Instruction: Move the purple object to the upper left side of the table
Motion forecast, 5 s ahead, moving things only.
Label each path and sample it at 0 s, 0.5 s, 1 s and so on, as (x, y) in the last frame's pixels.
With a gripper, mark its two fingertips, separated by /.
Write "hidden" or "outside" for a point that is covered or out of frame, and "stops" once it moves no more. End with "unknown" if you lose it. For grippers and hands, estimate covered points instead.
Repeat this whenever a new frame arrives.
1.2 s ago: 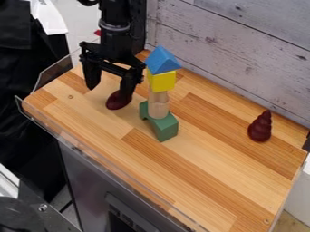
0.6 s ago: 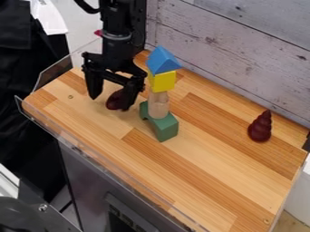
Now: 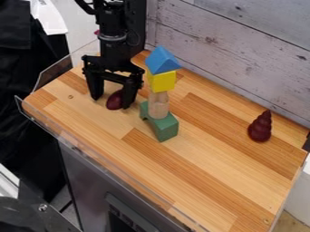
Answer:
dark purple oval object: (118, 99) (116, 98) (115, 98) (114, 97) (116, 63) (117, 54) (126, 59) (134, 64) (133, 72) (136, 81) (137, 80)
black robot gripper: (96, 99)/(125, 108) (95, 98)/(124, 106) (98, 99)/(122, 105) (100, 100)/(120, 105) (103, 67)/(123, 70) (104, 57)/(124, 62) (113, 61)/(132, 66) (120, 65)/(139, 71) (120, 73)/(137, 79) (122, 82)/(143, 89) (121, 79)/(149, 88)

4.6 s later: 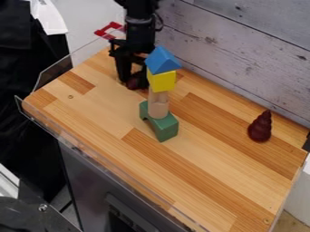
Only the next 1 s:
black robot gripper: (123, 82)/(145, 89) (118, 76)/(146, 85) (103, 64)/(131, 71)

